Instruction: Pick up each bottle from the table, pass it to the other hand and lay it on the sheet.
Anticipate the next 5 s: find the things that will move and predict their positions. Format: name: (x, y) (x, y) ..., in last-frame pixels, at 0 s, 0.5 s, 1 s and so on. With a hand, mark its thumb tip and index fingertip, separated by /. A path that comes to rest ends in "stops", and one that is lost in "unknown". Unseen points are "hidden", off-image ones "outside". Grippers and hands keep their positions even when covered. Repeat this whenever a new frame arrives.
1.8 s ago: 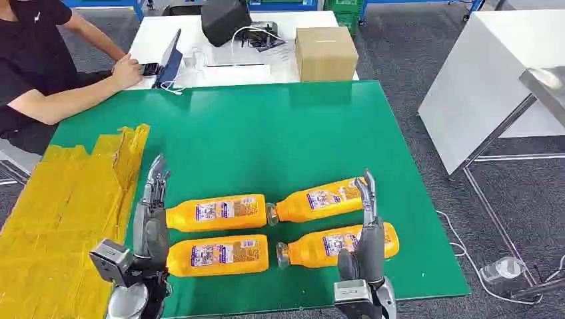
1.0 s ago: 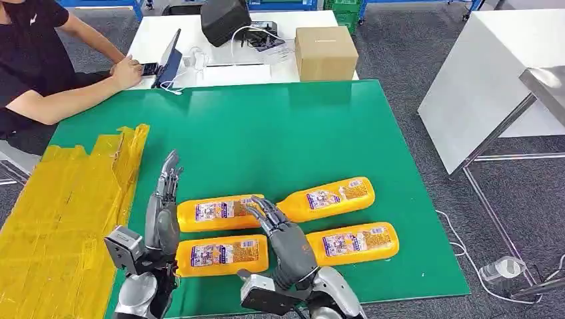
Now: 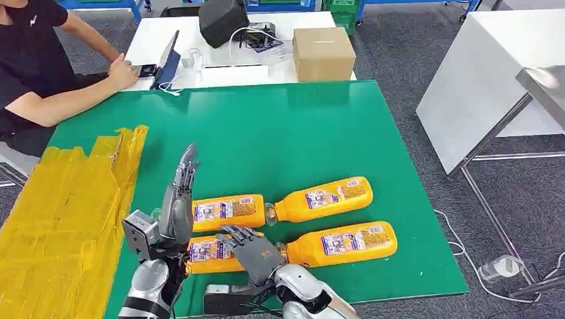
orange detergent bottle: (206, 253) (194, 253) (192, 254) (194, 247) (188, 256) (221, 220) (241, 196) (212, 216) (182, 236) (182, 237) (171, 219)
left robot hand: (188, 202)/(193, 144) (193, 195)/(197, 138) (177, 199)/(159, 128) (31, 203)/(0, 169) outside outside (153, 226)/(164, 178) (159, 236)/(174, 184) (166, 246)/(184, 189) (179, 246)/(192, 201) (186, 229)/(182, 198)
right robot hand: (221, 278)/(216, 236) (213, 275)/(206, 237) (212, 274)/(203, 239) (217, 271)/(215, 233) (222, 295)/(218, 242) (240, 273)/(253, 214) (251, 258)/(275, 194) (234, 269)/(246, 210) (216, 281)/(217, 226) (213, 281)/(211, 229) (218, 279)/(219, 221)
human hand on the left: (123, 55)/(136, 68) (126, 63)/(140, 73) (124, 63)/(134, 75) (124, 59)/(136, 71) (111, 50)/(124, 63) (119, 53)/(131, 65) (125, 55)/(138, 68) (125, 56)/(139, 68) (126, 57)/(139, 69) stops
human hand on the right: (112, 70)/(129, 68) (108, 76)/(124, 74) (109, 78)/(124, 76) (113, 73)/(128, 72) (109, 68)/(124, 70) (110, 69)/(126, 69) (110, 71)/(127, 69) (103, 75)/(121, 73) (97, 80)/(115, 76) (63, 40)/(76, 35) (38, 9)/(47, 4)

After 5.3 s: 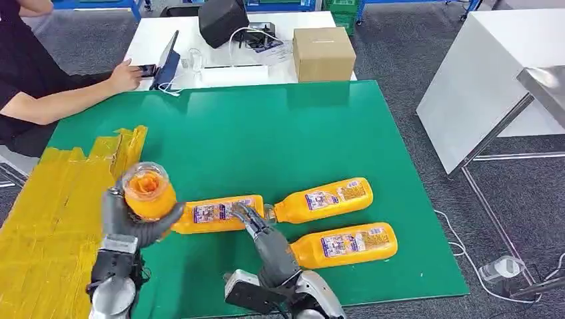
orange detergent bottle: (150, 196) (131, 200) (115, 204) (106, 211) stops
orange detergent bottle: (210, 215) (210, 215) (210, 216) (207, 219) (207, 219) (213, 223) (210, 220) (207, 216) (237, 168) (199, 186) (171, 202)
left robot hand: (183, 205)/(161, 181) (169, 212)/(156, 176) (157, 218)/(151, 172) (148, 219)/(147, 171) (136, 197)/(132, 160) (113, 174)/(132, 125) (95, 171)/(117, 124) (77, 168)/(103, 124) (113, 186)/(138, 150) (177, 210)/(179, 148) (187, 223)/(193, 164)
right robot hand: (226, 277)/(231, 210) (243, 251)/(245, 192) (253, 231)/(250, 177) (237, 230)/(227, 174) (221, 240)/(207, 186) (221, 244)/(219, 206) (225, 241)/(225, 204) (230, 237)/(231, 203) (231, 213)/(260, 167) (218, 233)/(227, 180) (206, 245)/(205, 190)
human hand on the left: (130, 60)/(141, 69) (129, 59)/(141, 68) (129, 58)/(141, 68) (129, 60)/(141, 69) (131, 60)/(142, 69) (130, 60)/(141, 69) (131, 61)/(142, 70) (131, 61)/(142, 71) (130, 59)/(141, 68) (122, 52)/(134, 62) (84, 158)/(78, 173)

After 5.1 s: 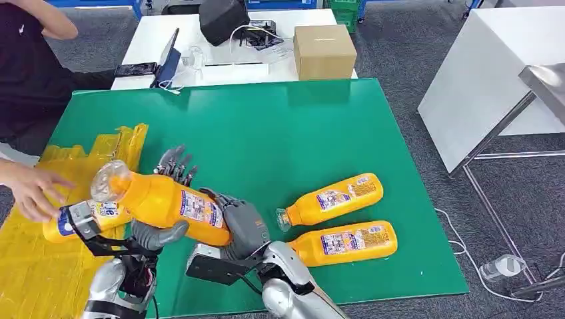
orange detergent bottle: (104, 212) (57, 215) hidden (11, 69) (66, 56) (116, 64) (124, 69) (124, 69) (124, 70) (122, 74) (119, 78)
orange detergent bottle: (166, 205) (156, 208) (152, 194) (58, 229) (65, 236) (82, 236) (92, 232) (95, 229) (86, 230) (39, 235) (2, 239)
orange detergent bottle: (338, 244) (338, 244) (338, 244) (338, 244) (338, 244) (339, 244) (340, 244) (334, 244) (323, 243) (315, 242) (308, 239)
orange detergent bottle: (332, 200) (332, 200) (332, 200) (332, 200) (332, 200) (333, 200) (334, 201) (334, 201) (333, 200) (327, 197) (322, 195)
left robot hand: (186, 226)/(195, 168) (186, 229)/(196, 188) (186, 208)/(168, 179) (93, 244)/(75, 205) (96, 251)/(83, 213) (116, 261)/(112, 213) (137, 261)/(145, 205) (140, 247)/(164, 189) (145, 239)/(170, 180) (152, 225)/(178, 170) (156, 208)/(182, 155)
right robot hand: (204, 247)/(201, 191) (202, 249)/(200, 192) (210, 260)/(207, 195) (295, 293)/(291, 226) (324, 306)/(321, 237) (368, 312)/(368, 240) (391, 303)/(395, 236) (379, 282)/(381, 229) (355, 270)/(351, 222) (345, 263)/(340, 219) (335, 256)/(331, 216)
human hand on the left: (75, 185)/(64, 201) (34, 193)/(20, 224) outside (23, 98)/(43, 103) (79, 88)/(97, 96) (120, 92)/(136, 102) (124, 93)/(139, 107) (88, 113)/(97, 128) (34, 155)/(34, 168) outside outside
human hand on the right: outside (49, 21)/(72, 20) (41, 16)/(61, 12) (38, 12)/(57, 9) (61, 46)/(79, 43) (88, 88)/(107, 85) (94, 88)/(114, 84) (96, 83)/(116, 81) (106, 78)/(121, 79) (105, 82)/(120, 84) (104, 86)/(119, 88)

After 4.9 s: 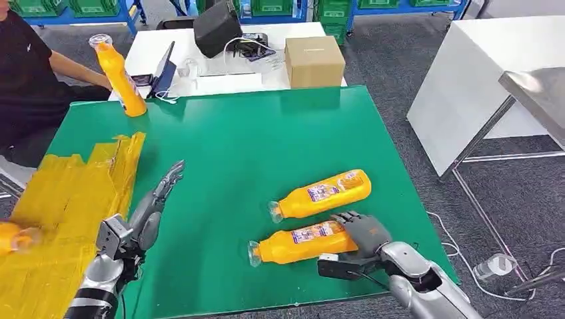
orange detergent bottle: (120, 78) (116, 78) (116, 78) (127, 72) stops
orange detergent bottle: (2, 239) hidden (83, 81) (100, 75) stops
orange detergent bottle: (309, 241) (304, 235) (297, 238) (298, 211) (315, 186) (291, 187) (254, 195) (218, 203) (211, 209) (204, 216) (187, 219)
left robot hand: (158, 214)/(184, 161) (148, 190)/(176, 139) (149, 199)/(176, 152) (140, 201)/(171, 167) (172, 214)/(191, 176) (188, 221)/(198, 179) (197, 226)/(200, 181) (206, 231)/(203, 184) (214, 241)/(216, 187) (212, 250)/(231, 191) (198, 253)/(207, 207)
right robot hand: (336, 257)/(331, 217) (331, 254)/(328, 214) (324, 257)/(321, 218) (298, 249)/(326, 213) (294, 227)/(338, 205) (270, 229)/(311, 205) (239, 237)/(273, 208) (209, 246)/(235, 211) (205, 253)/(227, 216) (204, 261)/(223, 222) (206, 266)/(222, 222)
human hand on the left: outside outside (95, 106)/(104, 115) (90, 81)/(94, 93) (101, 79)/(112, 86) (104, 79)/(117, 85) stops
human hand on the right: (105, 86)/(120, 88) (98, 85)/(113, 88) (79, 79)/(97, 85) (84, 64)/(99, 68) (76, 39)/(92, 38) (74, 33)/(91, 31) stops

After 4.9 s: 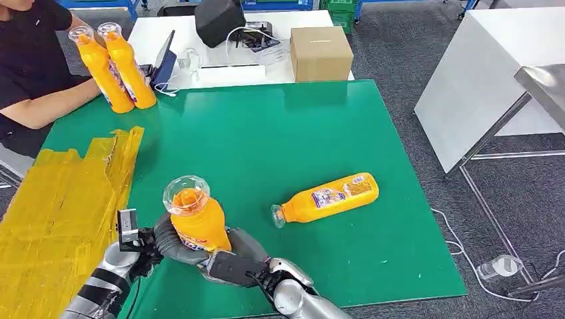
orange detergent bottle: (199, 221) (141, 211) (83, 202) (51, 205) (59, 228) (72, 249) (94, 262) (111, 257) (124, 252) (118, 243) (108, 240)
left robot hand: (209, 256)/(221, 210) (151, 239)/(154, 194) (93, 223)/(88, 179) (59, 223)/(55, 179) (61, 248)/(71, 203) (74, 270)/(91, 225) (101, 279)/(115, 234) (129, 260)/(139, 207) (147, 238)/(145, 189) (131, 205)/(111, 156) (91, 197)/(68, 136)
right robot hand: (201, 269)/(218, 227) (227, 253)/(239, 203) (253, 237)/(261, 179) (268, 227)/(273, 163) (267, 225)/(271, 161) (264, 223)/(267, 158) (259, 221)/(261, 157) (255, 224)/(255, 160) (255, 231)/(255, 167) (264, 245)/(264, 182) (297, 261)/(297, 199)
human hand on the left: (104, 78)/(117, 85) (104, 78)/(117, 85) (104, 78)/(117, 85) (104, 78)/(117, 85) (104, 78)/(117, 85) (91, 70)/(102, 76) (53, 79)/(62, 85) (17, 183)/(19, 191) (42, 198)/(35, 214) (45, 199)/(38, 218) (47, 217)/(37, 245)

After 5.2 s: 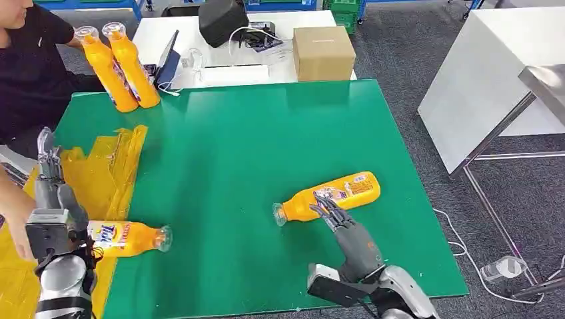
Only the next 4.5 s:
orange detergent bottle: (104, 239) (4, 234) hidden (22, 98) (46, 88) (70, 78) (85, 72) stops
orange detergent bottle: (328, 197) (328, 197) (328, 197) (323, 192) (311, 180) (299, 167) (278, 167) (244, 185) (219, 198) (205, 202)
left robot hand: (74, 193)/(50, 129) (104, 189)/(99, 122) (123, 177)/(127, 114) (134, 175)/(141, 113) (141, 181)/(157, 124) (149, 186)/(173, 136) (164, 194)/(186, 142) (191, 207)/(196, 142) (211, 220)/(210, 148) (221, 235)/(230, 167)
right robot hand: (311, 267)/(310, 206) (354, 248)/(361, 193) (356, 212)/(365, 171) (342, 201)/(355, 164) (322, 199)/(339, 162) (302, 197)/(324, 160) (279, 203)/(301, 164) (251, 221)/(267, 177) (231, 235)/(243, 187) (224, 242)/(233, 192)
human hand on the left: (49, 225)/(37, 256) outside outside (19, 117)/(37, 130) (35, 100)/(50, 109) (51, 83)/(64, 88) (62, 73)/(73, 77) (66, 73)/(78, 81) (68, 74)/(81, 84) (69, 75)/(82, 85)

